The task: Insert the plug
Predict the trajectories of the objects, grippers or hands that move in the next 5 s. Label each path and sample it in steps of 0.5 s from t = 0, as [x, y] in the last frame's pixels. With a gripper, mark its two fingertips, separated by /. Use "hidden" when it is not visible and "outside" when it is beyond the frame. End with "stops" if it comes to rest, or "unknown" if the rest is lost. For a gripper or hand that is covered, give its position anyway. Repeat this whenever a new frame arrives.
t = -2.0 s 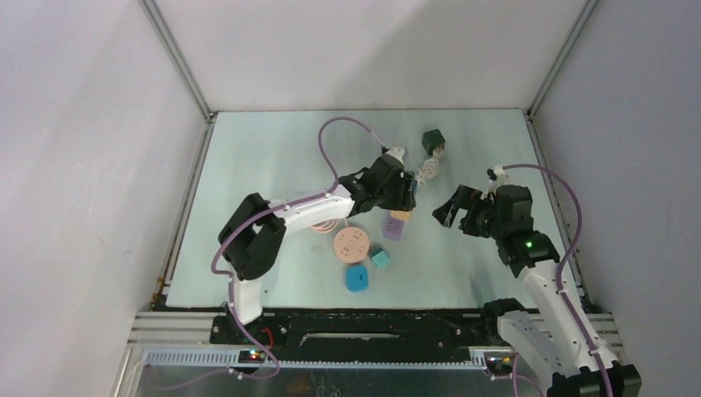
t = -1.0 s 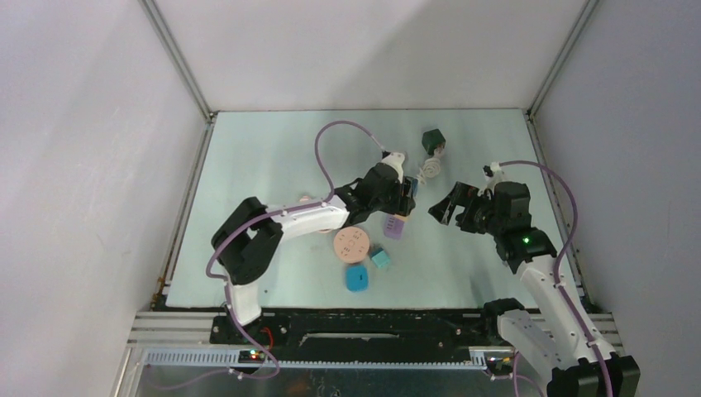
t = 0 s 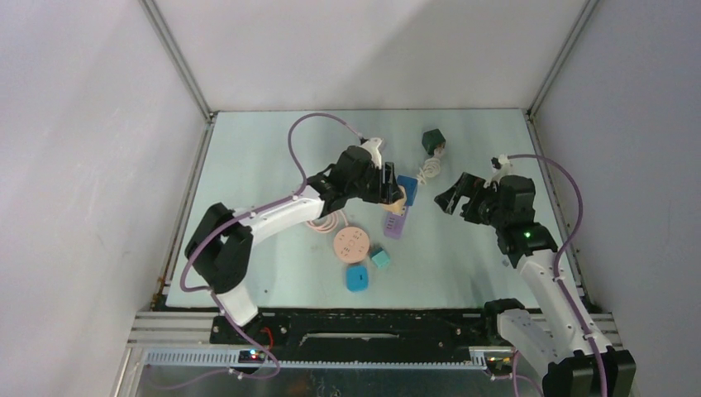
orange cube plug adapter: [395, 202] [397, 205] [399, 206] [386, 200] [377, 196] [382, 204] [391, 202] [392, 200] [391, 193] [399, 194] [404, 197]
robot's left gripper: [386, 192]/[402, 195] [390, 199]/[405, 201] [391, 197]/[406, 199] [372, 191]/[388, 194] [366, 190]/[383, 194] [371, 198]/[387, 202] [385, 194]/[400, 198] [396, 199]/[411, 204] [383, 184]/[397, 181] [390, 179]/[403, 174] [400, 192]/[414, 194]
robot's right gripper: [437, 198]/[462, 205] [440, 198]/[466, 204] [427, 202]/[451, 210] [416, 172]/[431, 183] [410, 180]/[420, 188] [409, 182]/[415, 187] [410, 184]/[416, 188] [411, 184]/[416, 187] [412, 184]/[417, 187] stops

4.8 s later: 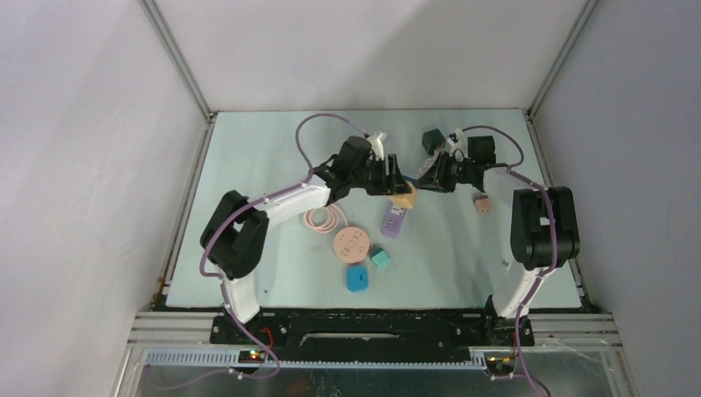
orange cube plug adapter: [404, 195] [403, 202] [402, 205] [401, 208] [398, 207] [400, 208] [401, 208] [377, 211] [347, 219] [342, 234] [352, 218]
robot's left gripper: [396, 191]/[410, 190] [394, 195]/[409, 200] [390, 199]/[405, 203] [393, 197]/[409, 201] [389, 195]/[404, 199] [396, 198]/[412, 203] [395, 197]/[411, 203] [370, 165]/[387, 170] [334, 208]/[351, 213] [335, 229]/[349, 235] [338, 228]/[351, 237]
robot's right gripper: [416, 186]/[418, 188] [416, 186]/[418, 188] [416, 186]/[419, 188] [416, 186]/[418, 188] [416, 186]/[418, 187] [416, 186]/[418, 187] [416, 186]/[418, 187] [422, 181]/[434, 184] [439, 183]/[455, 185] [435, 197]/[452, 199] [433, 208]/[449, 211]

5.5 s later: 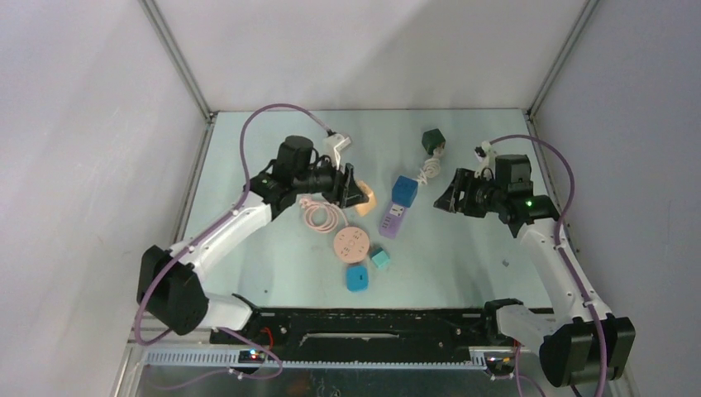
orange cube plug adapter: [364, 198] [352, 202] [341, 206] [346, 231] [352, 228] stops
robot's left gripper: [357, 190]/[368, 198] [351, 187]/[364, 181] [331, 205]/[345, 192] [336, 229]/[350, 215] [339, 220]/[353, 206] [346, 224]/[357, 208] [341, 225]/[351, 209] [339, 227]/[350, 212] [342, 225]/[352, 210] [340, 222]/[352, 208] [340, 219]/[353, 205]
robot's right gripper: [436, 204]/[452, 207] [439, 207]/[455, 210] [437, 207]/[454, 211] [439, 212]/[459, 218] stops

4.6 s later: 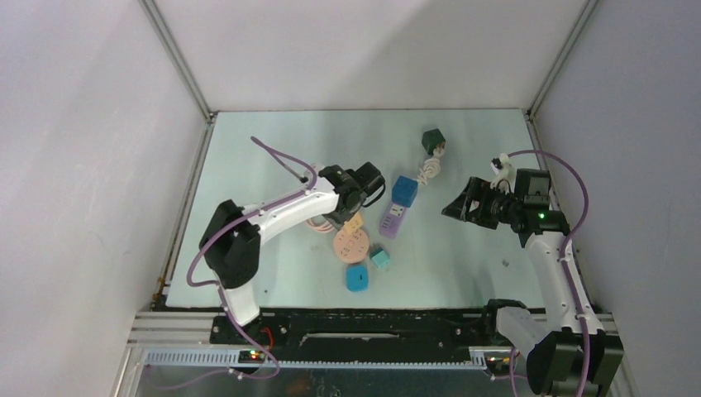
orange cube plug adapter: [352, 223] [354, 224] [356, 226] [354, 228] [352, 231] [343, 211] [332, 183] [347, 184] [363, 187] [382, 184] [383, 183]
robot's left gripper: [339, 219]/[351, 205] [341, 219]/[354, 206] [343, 223]/[356, 209] [342, 224]/[355, 210] [339, 227]/[352, 213] [332, 197]/[347, 183] [317, 182]/[332, 171] [322, 168]/[337, 161] [343, 180]/[357, 174] [371, 177]/[386, 174] [375, 178]/[389, 176]
robot's right gripper: [444, 211]/[463, 216] [444, 211]/[463, 216] [443, 211]/[463, 216] [443, 212]/[462, 218] [443, 212]/[461, 218] [432, 213]/[451, 217] [404, 205]/[424, 196] [415, 196]/[439, 182] [400, 210]/[419, 186] [380, 205]/[394, 174] [374, 198]/[388, 172]

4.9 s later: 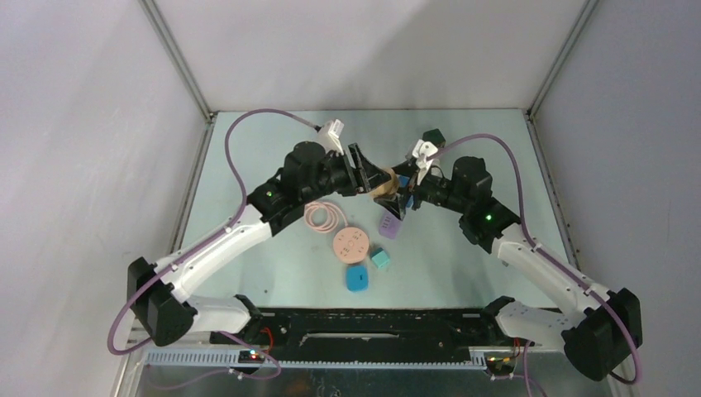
orange cube plug adapter: [383, 183] [382, 181] [395, 194] [403, 220] [401, 239] [399, 241] [399, 236] [401, 230] [403, 225] [405, 221] [404, 215]
robot's left gripper: [375, 178]/[389, 176] [375, 176]/[389, 174] [358, 169]/[383, 171] [349, 173]/[362, 207] [387, 211]/[377, 249] [389, 204]/[382, 246] [385, 199]/[382, 242] [389, 196]/[389, 239] [405, 202]/[402, 242] [404, 213]/[403, 235] [405, 210]/[404, 232]
robot's right gripper: [374, 198]/[389, 170] [376, 194]/[386, 175] [387, 204]/[394, 182] [402, 240]/[399, 214] [401, 257]/[393, 232] [399, 256]/[392, 231] [400, 252]/[395, 227] [402, 245]/[398, 220] [402, 240]/[399, 216] [402, 237]/[400, 213] [402, 239]/[402, 206]

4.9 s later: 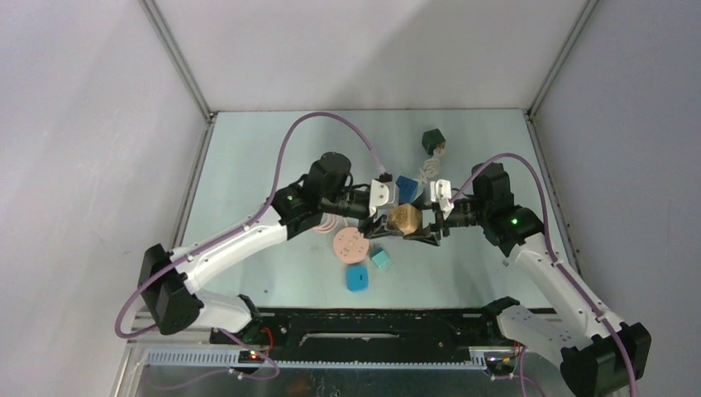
orange cube plug adapter: [405, 218] [399, 193] [403, 171] [403, 172] [393, 173] [375, 174] [370, 174] [382, 180] [400, 188] [397, 191] [395, 195]
purple power strip: [395, 214] [395, 214] [395, 214] [395, 214] [395, 215] [394, 217] [388, 228] stops
dark blue cube adapter: [404, 192] [404, 192] [404, 192] [404, 192] [403, 193] [402, 194] [396, 206] stops
bundled white cord: [430, 168] [430, 168] [430, 168] [430, 168] [429, 168] [428, 170] [419, 178] stops
robot's left gripper: [405, 210]/[404, 232] [395, 183]/[397, 203] [402, 161]/[402, 180] [403, 165]/[397, 183] [400, 160]/[394, 178] [369, 168]/[366, 187] [367, 168]/[364, 189] [383, 169]/[375, 188] [404, 175]/[394, 193] [395, 180]/[386, 196] [396, 186]/[387, 202]
robot's right gripper: [402, 236]/[402, 210] [413, 226]/[421, 191] [435, 191]/[462, 177] [442, 191]/[471, 190] [429, 189]/[454, 192] [392, 169]/[409, 169] [377, 191]/[394, 188] [437, 160]/[462, 161] [444, 199]/[470, 203] [445, 212]/[471, 218] [446, 212]/[472, 218]

